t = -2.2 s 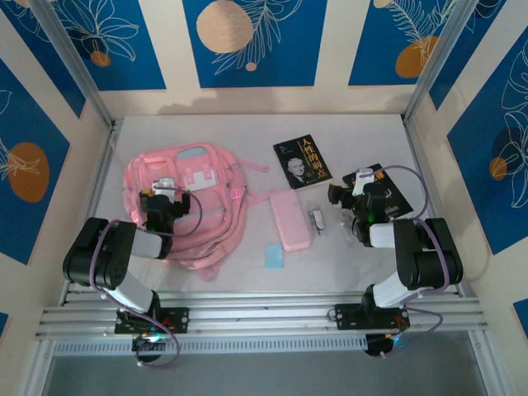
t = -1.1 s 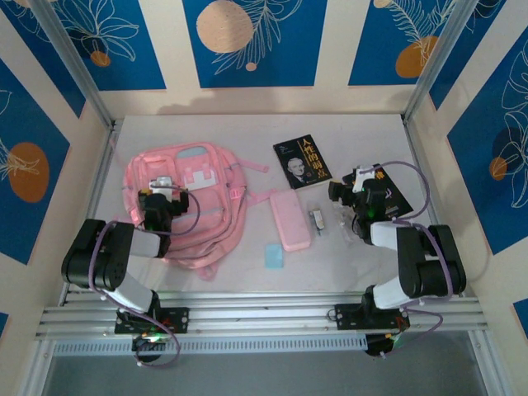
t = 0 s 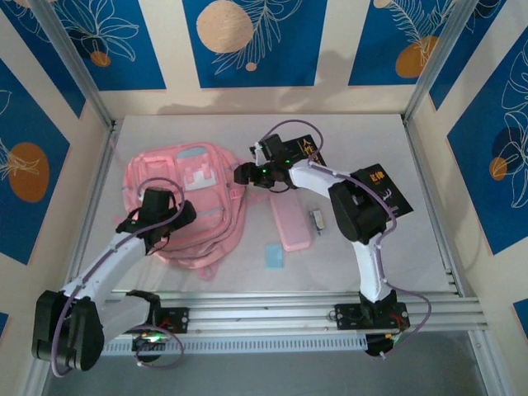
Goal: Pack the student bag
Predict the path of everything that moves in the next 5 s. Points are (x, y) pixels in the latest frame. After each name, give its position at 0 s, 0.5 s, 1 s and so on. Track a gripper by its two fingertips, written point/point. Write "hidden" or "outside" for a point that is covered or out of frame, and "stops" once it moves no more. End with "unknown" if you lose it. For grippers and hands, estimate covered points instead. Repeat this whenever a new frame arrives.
pink backpack: (186, 205) (195, 196) (204, 186) (223, 174) (217, 169) (214, 167) (219, 165) (224, 162) stops
robot's left gripper: (163, 223)/(189, 210) (167, 231)/(192, 219) (172, 203)/(198, 194) (191, 167)/(216, 162) (207, 182)/(233, 181) (238, 211)/(257, 210) (234, 201)/(252, 200) (248, 197)/(250, 197) (251, 201)/(252, 201) (238, 209)/(239, 209) (229, 213)/(230, 213)
robot's right gripper: (236, 179)/(250, 181) (230, 172)/(235, 174) (249, 169)/(249, 169) (261, 193)/(261, 193) (255, 180)/(255, 180) (252, 178)/(253, 178) (257, 187)/(258, 187) (259, 186)/(259, 186) (263, 182)/(263, 182) (263, 181)/(263, 181) (269, 177)/(269, 177)

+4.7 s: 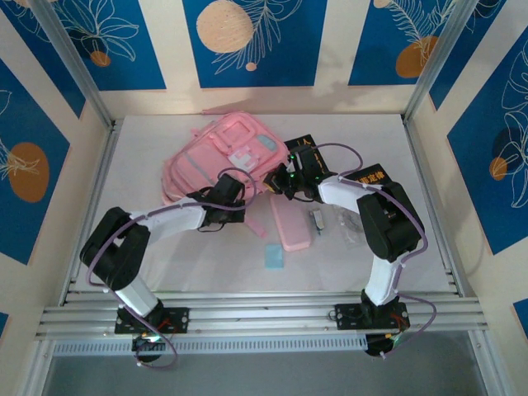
pink backpack: (224, 163) (221, 162) (220, 167) (220, 169) (218, 169) (221, 167) (223, 166) (214, 171) (205, 176) (205, 176) (211, 170)
robot's left gripper: (236, 212)/(237, 212) (232, 212)/(233, 212) (237, 214)/(237, 214) (237, 218)/(238, 218) (230, 219)/(231, 219) (207, 220)/(208, 220) (213, 219)/(213, 219) (241, 220)/(241, 220) (243, 218)/(244, 218) (233, 219)/(234, 219) (212, 221)/(213, 221)
robot's right gripper: (265, 181)/(266, 181) (265, 170)/(265, 170) (270, 174)/(281, 187) (243, 194)/(250, 203) (245, 196)/(245, 196) (247, 192)/(248, 192) (251, 172)/(251, 172) (264, 167)/(278, 178) (243, 193)/(254, 204) (248, 196)/(248, 197) (261, 183)/(261, 183)

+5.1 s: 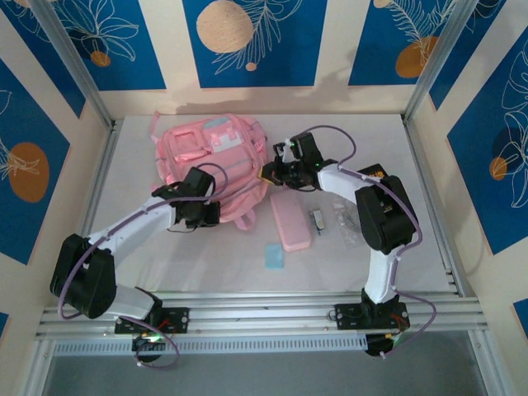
pink backpack: (212, 168) (215, 167) (218, 166) (220, 165) (221, 165) (221, 166) (220, 167) (226, 165) stops
robot's left gripper: (214, 220)/(215, 220) (241, 211)/(242, 211) (252, 205)/(253, 205) (245, 211)/(246, 211) (223, 215)/(224, 215) (190, 214)/(191, 214) (171, 212)/(191, 205) (158, 194)/(182, 184) (162, 184)/(189, 172) (214, 182)/(240, 173) (238, 177)/(263, 170)
robot's right gripper: (261, 175)/(261, 175) (270, 165)/(280, 175) (261, 193)/(276, 207) (265, 196)/(265, 197) (269, 193)/(269, 194) (270, 194)/(271, 195) (257, 202)/(258, 203) (228, 209)/(236, 213) (248, 200)/(261, 204) (306, 163)/(320, 170) (319, 164)/(333, 169)

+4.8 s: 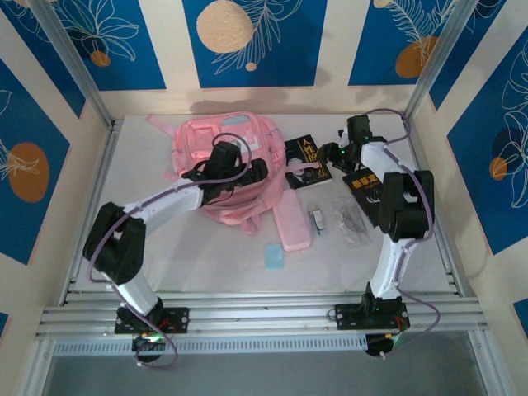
black book with portrait: (303, 163) (299, 161) (295, 160) (294, 162) (296, 162) (325, 162) (300, 155) (262, 167) (264, 175) (266, 179) (264, 173)
robot's left gripper: (238, 176)/(262, 168) (230, 177)/(254, 169) (230, 183)/(253, 174) (229, 183)/(253, 174) (229, 183)/(252, 173) (230, 181)/(253, 170) (235, 173)/(254, 160) (219, 182)/(236, 167) (227, 186)/(242, 169) (246, 183)/(257, 171) (255, 180)/(256, 179)
robot's right gripper: (319, 159)/(333, 165) (311, 166)/(324, 170) (302, 159)/(309, 164) (298, 170)/(304, 174) (302, 171)/(303, 172) (325, 157)/(325, 157) (305, 137)/(305, 137) (266, 161)/(266, 161) (281, 189)/(281, 189) (284, 194)/(284, 194) (281, 187)/(290, 195)

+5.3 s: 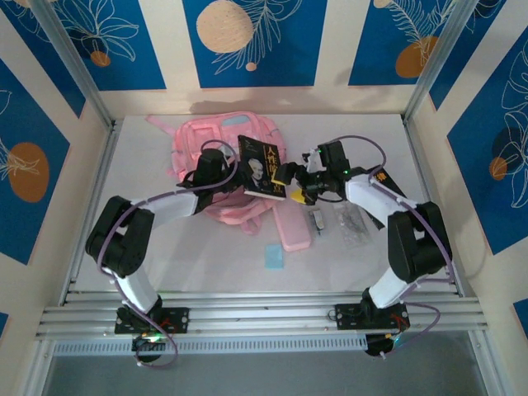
black book with portrait: (262, 167) (251, 152) (253, 149) (262, 149) (292, 139) (315, 145) (320, 153) (318, 155) (316, 156) (318, 157) (321, 158)
robot's left gripper: (251, 171)/(253, 169) (242, 155)/(243, 152) (242, 158)/(243, 156) (238, 168)/(247, 155) (232, 167)/(255, 166) (245, 168)/(266, 175) (245, 178)/(266, 188) (232, 177)/(249, 188) (231, 188)/(245, 199) (241, 186)/(242, 186) (246, 174)/(246, 174)
robot's right gripper: (273, 180)/(290, 195) (254, 176)/(266, 194) (250, 167)/(256, 181) (261, 167)/(261, 169) (301, 151)/(302, 152) (325, 168)/(326, 170) (326, 171)/(327, 173) (324, 174)/(325, 176) (323, 174)/(324, 176) (324, 175)/(325, 176) (328, 174)/(329, 176)

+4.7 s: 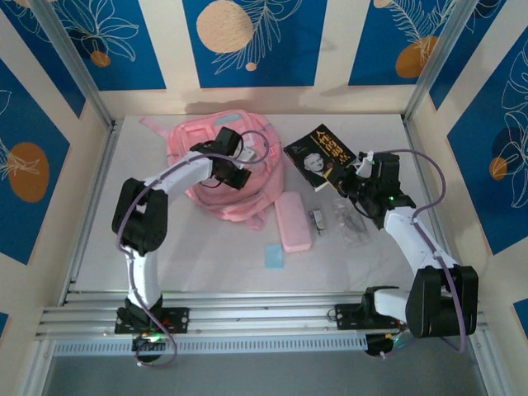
pink backpack: (226, 164) (233, 163) (234, 164) (233, 164) (233, 163) (233, 163) (232, 164) (226, 166) (218, 171) (214, 174) (214, 174)
black book with portrait: (319, 157) (323, 159) (318, 166) (292, 177) hidden hidden hidden hidden hidden hidden hidden
black book with orange title: (380, 196) (380, 196) (380, 196) (380, 196) (380, 196) (380, 196) (380, 196) (380, 196) (380, 196) (377, 191) (372, 184)
robot's left gripper: (243, 182)/(243, 182) (247, 170)/(247, 170) (246, 150)/(246, 150) (247, 143)/(247, 143) (248, 146)/(248, 146) (246, 142)/(246, 142) (242, 140)/(242, 140) (237, 150)/(237, 150) (221, 163)/(221, 163) (217, 168)/(235, 166) (243, 170)/(259, 168)
robot's right gripper: (326, 175)/(328, 177) (329, 176)/(330, 178) (326, 182)/(328, 183) (301, 195)/(302, 196) (258, 179)/(259, 180) (241, 165)/(242, 167) (244, 161)/(253, 175) (283, 166)/(298, 177) (360, 187)/(382, 207) (376, 202)/(393, 224) (337, 189)/(356, 206)

